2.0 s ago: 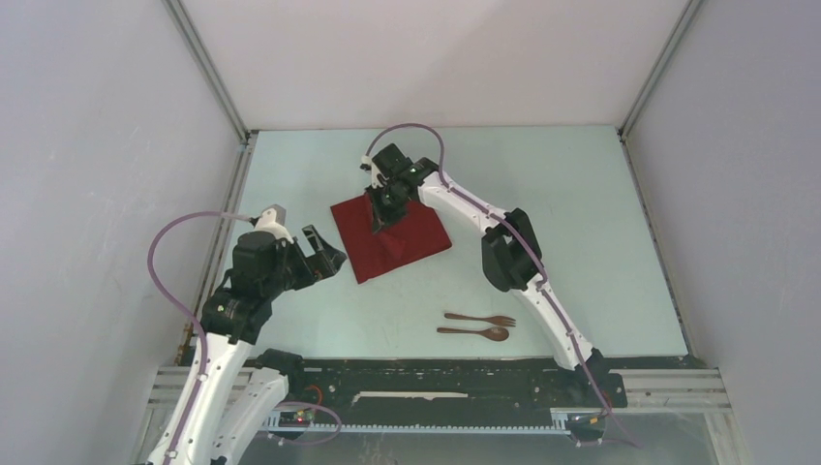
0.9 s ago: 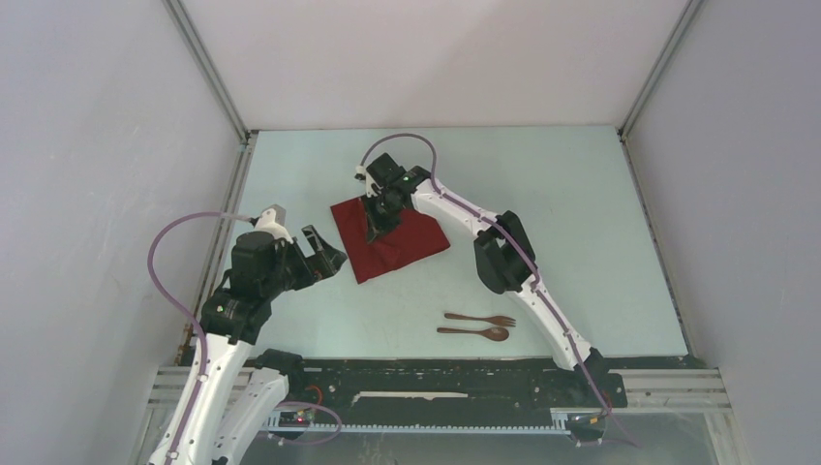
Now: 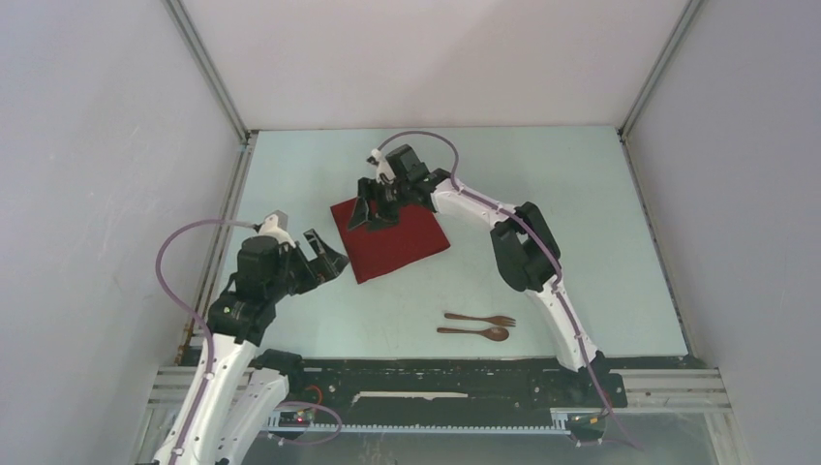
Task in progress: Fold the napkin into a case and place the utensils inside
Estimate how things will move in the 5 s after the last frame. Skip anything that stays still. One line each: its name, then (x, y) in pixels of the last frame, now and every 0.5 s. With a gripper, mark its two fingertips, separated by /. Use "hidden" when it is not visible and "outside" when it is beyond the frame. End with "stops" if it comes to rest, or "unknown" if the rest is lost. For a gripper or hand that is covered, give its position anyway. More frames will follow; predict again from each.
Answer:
robot's left gripper: (317, 271)/(346, 258) (324, 235)/(331, 229) (330, 212)/(338, 206) (331, 207)/(334, 204) (330, 211)/(335, 207) (333, 208)/(334, 206) (331, 206)/(331, 206) (331, 206)/(331, 206) (322, 209)/(333, 201) (343, 260)/(353, 252) (352, 280)/(360, 273)
robot's right gripper: (350, 227)/(367, 229) (380, 248)/(393, 251) (375, 251)/(388, 253) (361, 249)/(374, 250) (357, 264)/(369, 265) (358, 266)/(371, 267) (354, 270)/(366, 270) (352, 274)/(364, 275) (346, 275)/(358, 276) (392, 240)/(406, 243) (401, 249)/(415, 252)

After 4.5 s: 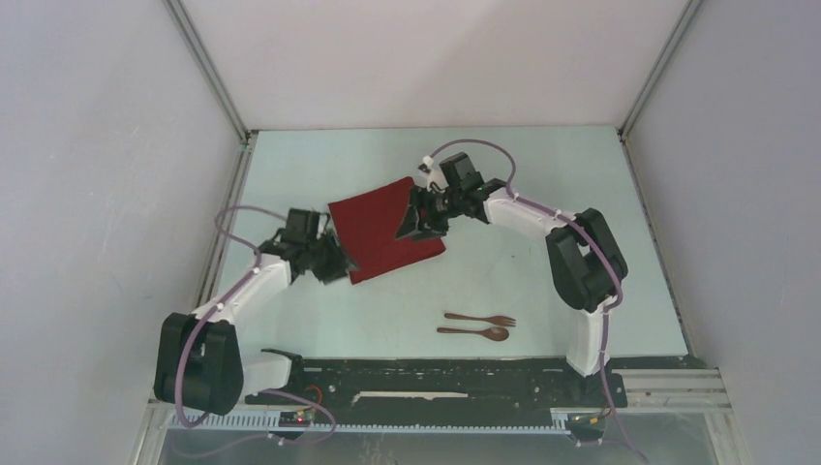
robot's left gripper: (346, 272)/(355, 265) (352, 280)/(360, 273) (356, 280)/(361, 276) (360, 275)/(360, 275) (358, 271)/(358, 271) (357, 277)/(357, 277) (344, 275)/(353, 268) (365, 273)/(365, 273) (357, 273)/(357, 273) stops
robot's right gripper: (396, 238)/(410, 241) (401, 249)/(415, 252) (403, 251)/(417, 253) (402, 250)/(415, 252) (402, 249)/(415, 252) (409, 241)/(423, 244) (408, 237)/(423, 243) (403, 236)/(416, 244) (416, 244)/(427, 254) (411, 221)/(420, 232) (404, 192)/(413, 205)

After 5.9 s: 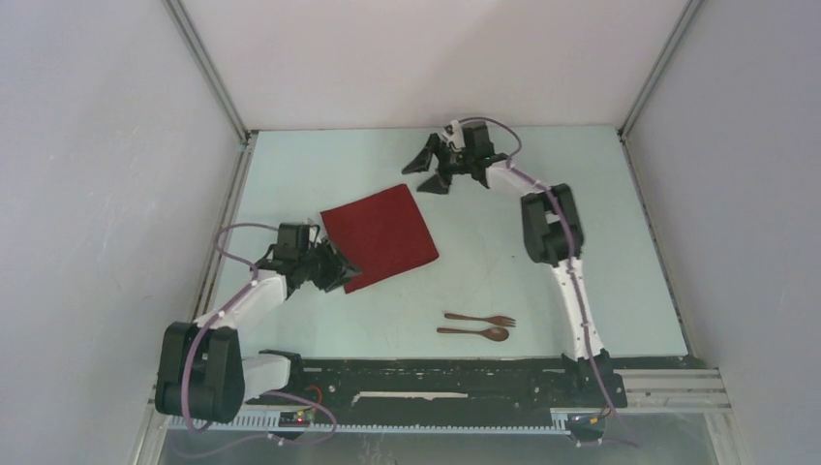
dark red napkin: (378, 238) (378, 238) (378, 238) (378, 238) (387, 240) (404, 244) (410, 241) (410, 241) (410, 241) (410, 244) (407, 248)
robot's left gripper: (350, 278)/(359, 270) (333, 270)/(348, 256) (328, 265)/(344, 252) (328, 266)/(344, 253) (328, 266)/(345, 253) (327, 231)/(350, 217) (330, 230)/(354, 222) (345, 229)/(363, 222) (345, 229)/(358, 226) (350, 233)/(350, 233) (346, 271)/(346, 271)
robot's right gripper: (403, 172)/(416, 188) (428, 230)/(443, 238) (427, 248)/(439, 256) (430, 253)/(434, 256) (437, 257)/(437, 257) (468, 259)/(468, 259) (473, 233)/(485, 239) (454, 248)/(467, 254) (438, 260)/(452, 265) (456, 250)/(470, 257) (456, 245)/(467, 255)

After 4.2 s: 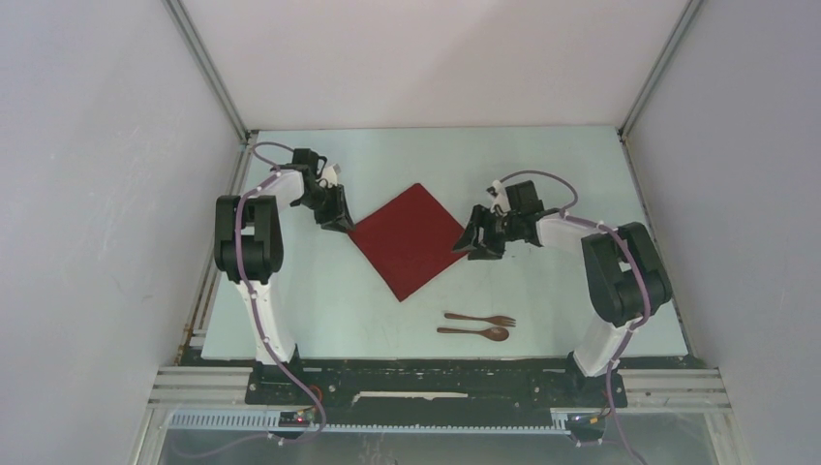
dark red napkin: (410, 241) (410, 246) (402, 250) (393, 251) (389, 250) (389, 250) (390, 250) (391, 250) (393, 250) stops
robot's left gripper: (348, 231)/(354, 228) (350, 243)/(350, 243) (348, 287)/(348, 287) (348, 297)/(348, 296) (333, 286)/(352, 262) (352, 306)/(369, 293) (345, 301)/(365, 287) (352, 297)/(357, 293) (371, 300)/(371, 300) (363, 317)/(378, 307) (348, 318)/(367, 306)
robot's right gripper: (452, 250)/(466, 257) (459, 251)/(472, 260) (442, 237)/(453, 247) (419, 214)/(429, 222) (435, 223)/(455, 229) (441, 269)/(454, 276) (438, 263)/(448, 269) (438, 272)/(447, 278) (447, 267)/(456, 273) stops

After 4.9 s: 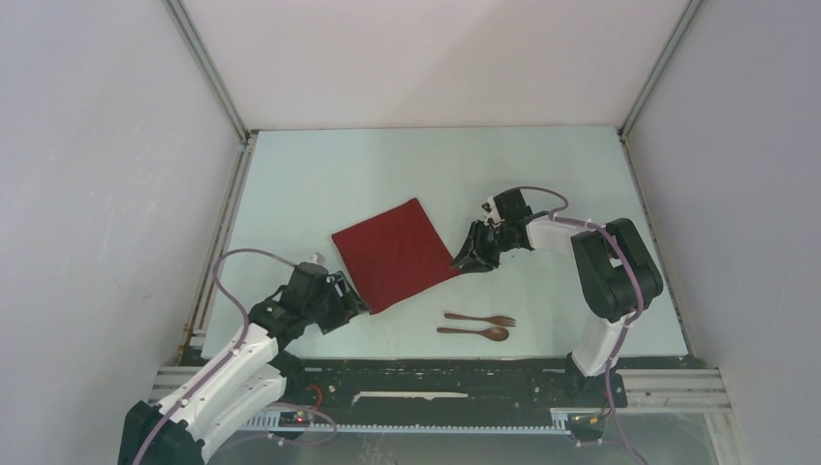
robot's left gripper: (349, 319)/(368, 307) (347, 312)/(366, 300) (346, 312)/(365, 301) (346, 312)/(365, 301) (346, 312)/(365, 301) (338, 298)/(355, 281) (333, 292)/(349, 274) (329, 293)/(344, 275) stops
robot's right gripper: (452, 266)/(459, 271) (450, 270)/(456, 274) (451, 272)/(453, 274) (447, 267)/(453, 271) (449, 269)/(453, 271) (434, 263)/(434, 263) (382, 249)/(382, 249) (362, 242)/(362, 242) (346, 240)/(346, 240) stops

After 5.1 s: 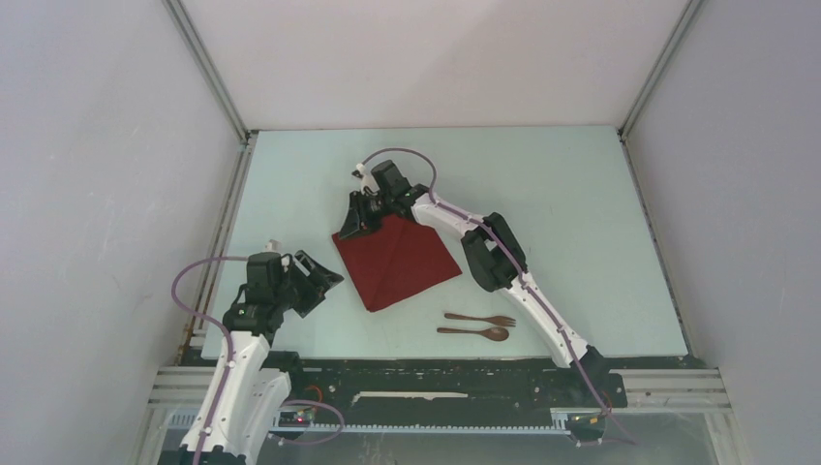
robot's left gripper: (324, 295)/(340, 277) (336, 270)/(345, 259) (350, 221)/(350, 221) (337, 232)/(337, 232) (335, 232)/(336, 231) (346, 222)/(346, 222) (347, 236)/(347, 236) stops
robot's right gripper: (340, 237)/(344, 238) (352, 225)/(364, 228) (388, 195)/(395, 199) (388, 201)/(394, 205) (390, 203)/(395, 208) (387, 201)/(395, 209) (350, 278)/(362, 283) (356, 291)/(368, 297) (351, 297)/(364, 302) (352, 302)/(365, 305) (355, 309)/(369, 310)

